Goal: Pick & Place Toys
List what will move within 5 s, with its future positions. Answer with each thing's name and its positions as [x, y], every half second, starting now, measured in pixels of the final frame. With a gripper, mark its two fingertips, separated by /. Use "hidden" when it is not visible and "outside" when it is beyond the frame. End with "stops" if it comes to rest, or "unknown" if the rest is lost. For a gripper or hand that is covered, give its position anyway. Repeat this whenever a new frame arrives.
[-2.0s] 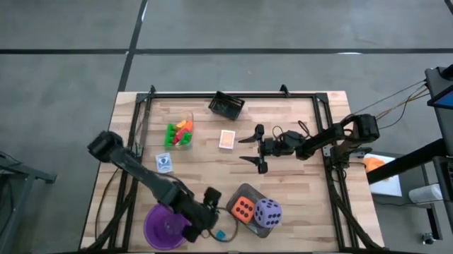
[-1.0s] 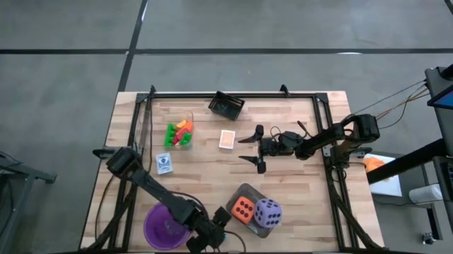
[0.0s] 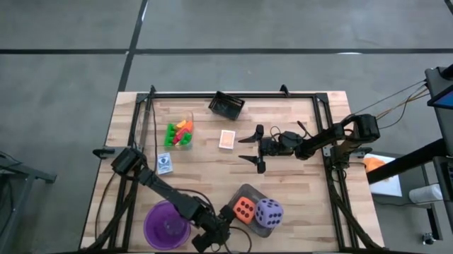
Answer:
teal toy block: hidden hidden [222, 232] [222, 232] hidden hidden hidden [206, 188] [188, 138] hidden [172, 131]
robot's left gripper: [228, 232]/[217, 244] [226, 219]/[217, 231] [227, 229]/[217, 240] [229, 233]/[218, 242] [228, 234]/[217, 242] [222, 234]/[217, 238] [225, 227]/[220, 233] [209, 182]/[208, 190] [191, 136]/[194, 141] [173, 124]/[178, 128] [170, 128]/[180, 137]

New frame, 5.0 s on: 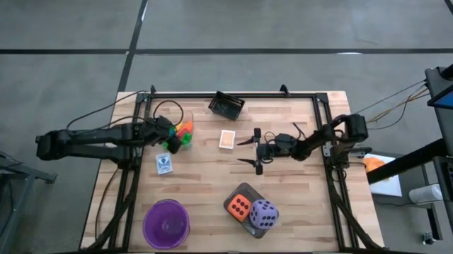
robot's left gripper: [170, 128]/[180, 137] [187, 122]/[195, 134] [195, 118]/[200, 135] [189, 111]/[194, 129] [161, 107]/[164, 126] [137, 110]/[136, 130] [141, 112]/[139, 132] stops
robot's right gripper: [237, 158]/[237, 145] [233, 156]/[233, 143] [223, 147]/[225, 135] [227, 142]/[232, 132] [221, 150]/[230, 143] [225, 144]/[238, 137] [229, 141]/[242, 133] [224, 143]/[237, 135] [226, 146]/[237, 138] [225, 148]/[232, 138] [211, 152]/[216, 141]

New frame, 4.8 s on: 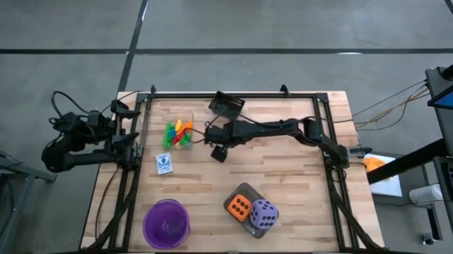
orange card deck: hidden hidden hidden [225, 122] [229, 102] [228, 104] [227, 107] stops
robot's left gripper: [141, 113]/[139, 133] [141, 113]/[139, 133] [141, 113]/[139, 133] [141, 112]/[139, 132] [141, 112]/[140, 133] [142, 112]/[140, 133] [142, 112]/[141, 133] [142, 113]/[141, 133] [144, 114]/[143, 134] [164, 118]/[163, 138] [195, 133]/[197, 147]
robot's right gripper: [221, 146]/[228, 136] [205, 156]/[210, 144] [200, 161]/[203, 148] [218, 132]/[224, 122] [226, 108]/[233, 99] [222, 107]/[229, 98] [221, 107]/[230, 96] [209, 106]/[215, 97] [165, 130]/[166, 116] [187, 159]/[189, 144] [232, 167]/[235, 153]

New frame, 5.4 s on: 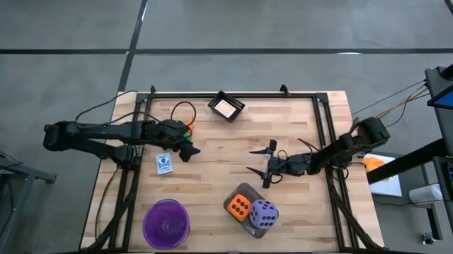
teal toy block: hidden hidden [173, 133] [173, 133] [173, 133] [173, 133] [173, 133] [173, 133] [175, 133] [181, 134] [184, 135]
blue card deck: [163, 163] [163, 163] [163, 163] [163, 163] [163, 163] [162, 163] [160, 162] [161, 163] [168, 164] [183, 166] [193, 168]
clear container of toy blocks: [179, 131] [179, 131] [179, 131] [179, 131] [179, 131] [179, 131] [179, 131] [179, 131] [181, 131] [187, 130] [190, 130]
robot's left gripper: [193, 144]/[200, 152] [184, 158]/[188, 166] [177, 164]/[188, 166] [170, 167]/[184, 168] [157, 165]/[172, 166] [158, 163]/[173, 164] [156, 160]/[172, 160] [157, 161]/[172, 163] [169, 173]/[181, 173] [199, 166]/[208, 171] [207, 165]/[206, 179]

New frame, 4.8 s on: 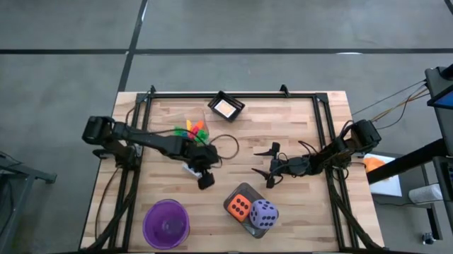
blue card deck: [193, 168] hidden hidden hidden hidden hidden [226, 145] [234, 111] [232, 109] [230, 107] [229, 106]
robot's left gripper: [211, 169]/[214, 181] [202, 163]/[197, 177] [198, 160]/[191, 176] [199, 157]/[193, 174] [198, 158]/[196, 167] [210, 166]/[209, 169] [229, 148]/[229, 151] [234, 116]/[234, 118] [232, 106]/[233, 108] [226, 101]/[228, 104] [222, 98]/[228, 110]

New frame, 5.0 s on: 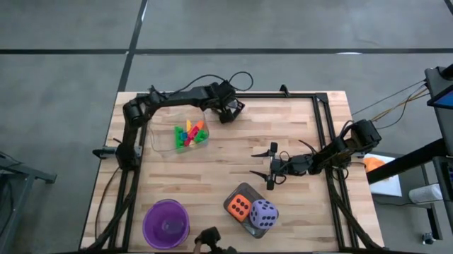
robot's left gripper: [222, 98]/[228, 110] [224, 89]/[231, 101] [219, 91]/[227, 102] [218, 89]/[225, 98] [223, 101]/[226, 106] [231, 104]/[234, 109] [212, 115]/[212, 119] [181, 138]/[180, 142] [173, 157]/[171, 161] [172, 164]/[169, 168] [168, 170]/[165, 173]
robot's right gripper: [250, 170]/[251, 157] [250, 170]/[251, 157] [250, 170]/[251, 157] [250, 170]/[251, 157] [250, 171]/[251, 157] [250, 171]/[251, 157] [249, 170]/[250, 156] [252, 166]/[253, 152] [264, 175]/[261, 160] [284, 171]/[281, 157] [291, 173]/[287, 159]

